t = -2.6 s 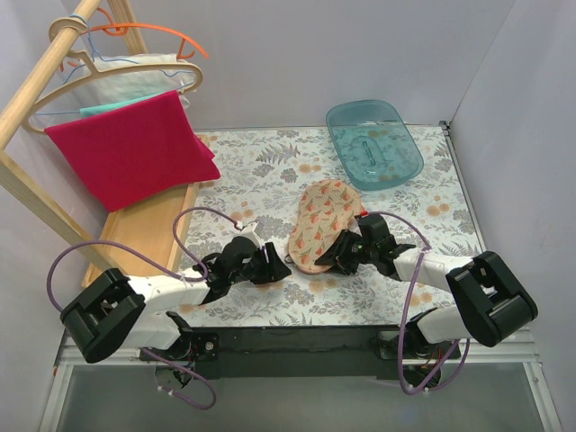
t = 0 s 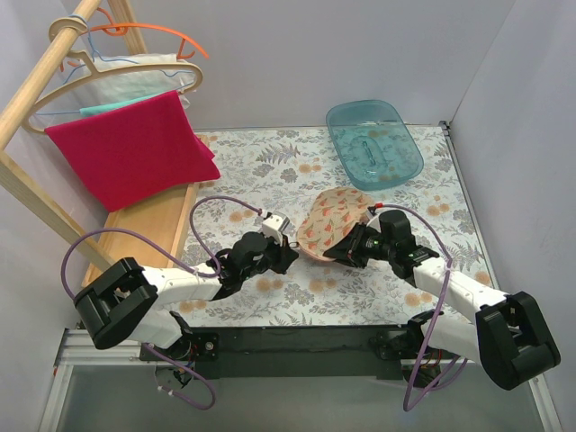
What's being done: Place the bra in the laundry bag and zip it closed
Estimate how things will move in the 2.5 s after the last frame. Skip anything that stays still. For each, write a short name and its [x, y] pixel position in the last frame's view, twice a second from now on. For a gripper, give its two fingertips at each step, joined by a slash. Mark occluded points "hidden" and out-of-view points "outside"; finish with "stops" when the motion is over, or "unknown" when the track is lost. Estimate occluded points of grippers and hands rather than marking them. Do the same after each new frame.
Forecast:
peach patterned laundry bag: [333, 225] [331, 233] [332, 239] [331, 242] [327, 245] [324, 247]
left gripper: [298, 255]/[294, 247] [298, 260]/[296, 255] [303, 254]/[298, 241] [318, 246]/[309, 221] [314, 255]/[306, 227] [316, 245]/[307, 215]
right gripper: [324, 254]/[333, 260] [331, 271]/[340, 274] [344, 265]/[357, 269] [354, 249]/[375, 254] [343, 254]/[364, 259] [343, 237]/[366, 242]

